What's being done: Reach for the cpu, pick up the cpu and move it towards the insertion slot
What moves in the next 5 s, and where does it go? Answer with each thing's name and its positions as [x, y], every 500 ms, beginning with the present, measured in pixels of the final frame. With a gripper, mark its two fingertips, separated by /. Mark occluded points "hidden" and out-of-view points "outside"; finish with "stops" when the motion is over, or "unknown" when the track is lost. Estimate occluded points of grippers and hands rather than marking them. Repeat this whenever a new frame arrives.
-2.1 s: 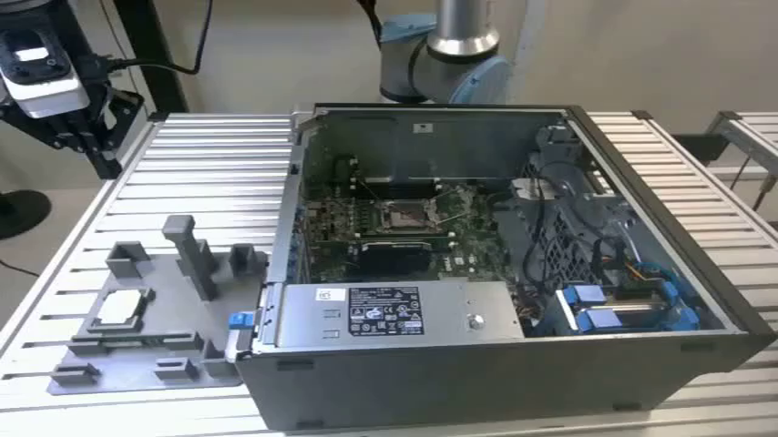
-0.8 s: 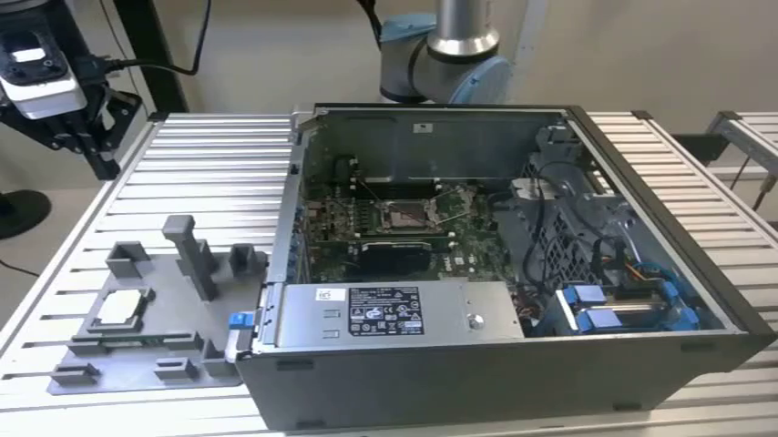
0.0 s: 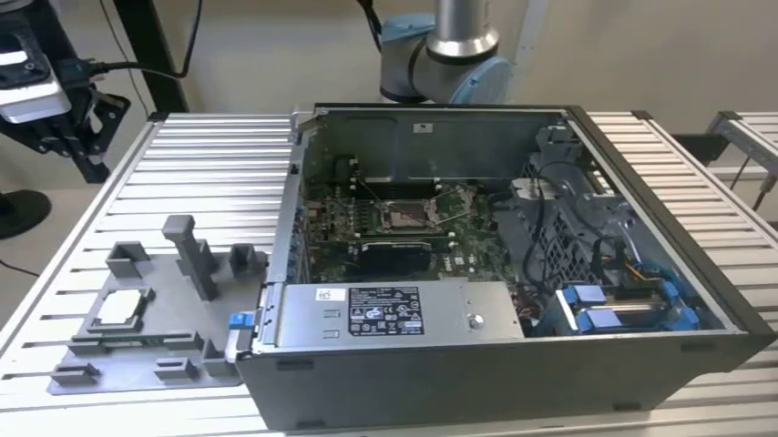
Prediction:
gripper: [100, 175]/[100, 175] [92, 175]/[92, 175] [87, 176]/[87, 176] [83, 178]/[83, 178] [79, 182]/[79, 182] [75, 187]/[75, 187] [72, 192]/[72, 192] [68, 199]/[68, 199] [67, 199]/[67, 199] [67, 199]/[67, 199] [108, 190]/[13, 190]

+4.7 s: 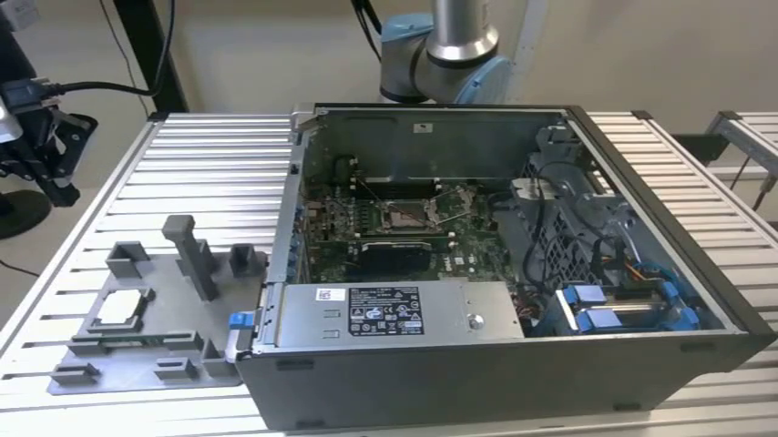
gripper: [67, 199]/[67, 199] [108, 190]/[13, 190] [108, 190]/[12, 191] [108, 191]/[13, 192] [108, 192]/[14, 192] [109, 192]/[14, 193] [109, 193]/[15, 194] [110, 195]/[16, 196] [111, 197]/[18, 197] stops

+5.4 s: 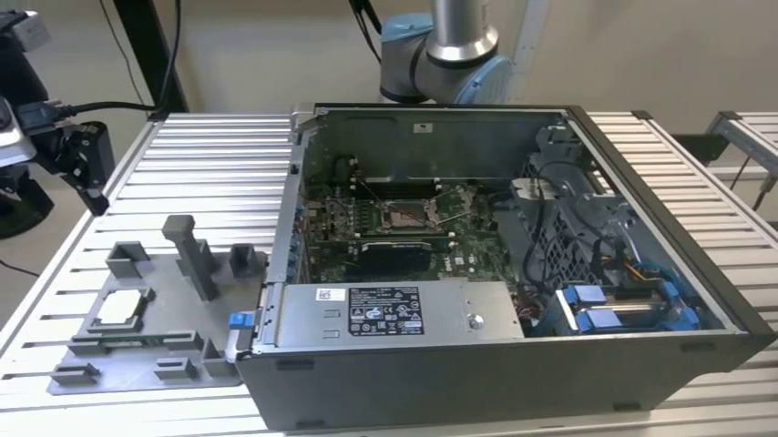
gripper: [114, 201]/[22, 203] [115, 203]/[23, 204] [115, 204]/[24, 206] [116, 206]/[25, 207] [117, 207]/[26, 208] [118, 208]/[27, 210] [119, 210]/[28, 211] [119, 212]/[30, 213] [120, 213]/[31, 215] stops

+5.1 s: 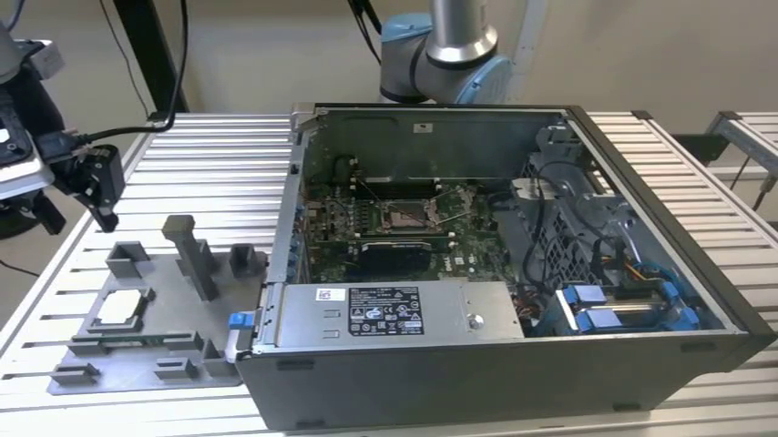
gripper: [123, 218]/[35, 219] [124, 220]/[36, 221] [124, 221]/[37, 223] [125, 222]/[38, 224] [126, 224]/[39, 226] [126, 225]/[40, 227] [127, 225]/[40, 227] [127, 226]/[41, 228] [128, 228]/[42, 229] stops

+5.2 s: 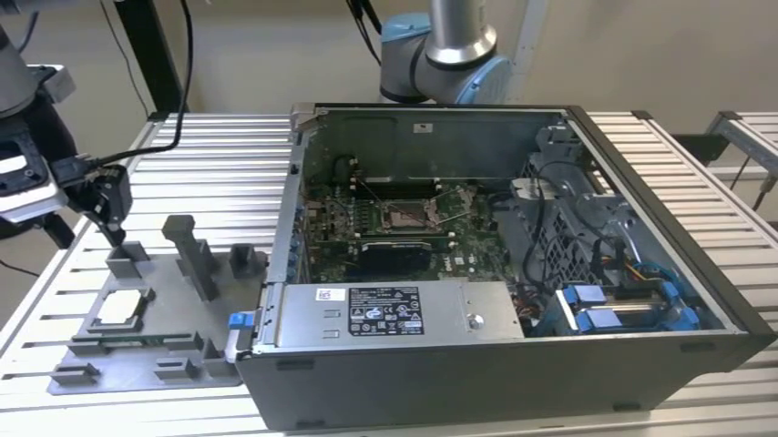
gripper: [129, 232]/[44, 234] [129, 234]/[45, 236] [129, 236]/[46, 238] [129, 238]/[46, 240] [130, 240]/[47, 242] [130, 241]/[47, 243] [130, 242]/[47, 244] [130, 243]/[47, 246] stops

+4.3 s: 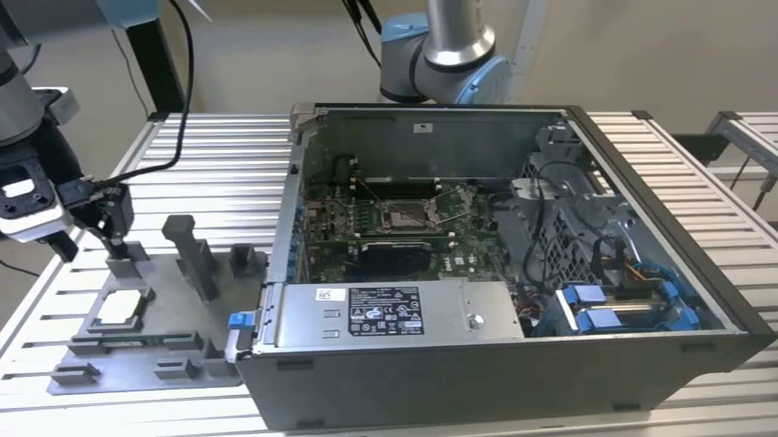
gripper: [130, 245]/[48, 248] [130, 248]/[49, 250] [131, 251]/[50, 253] [131, 255]/[51, 257] [132, 258]/[51, 261] [132, 261]/[52, 264] [133, 264]/[53, 267] [134, 267]/[55, 270] stops

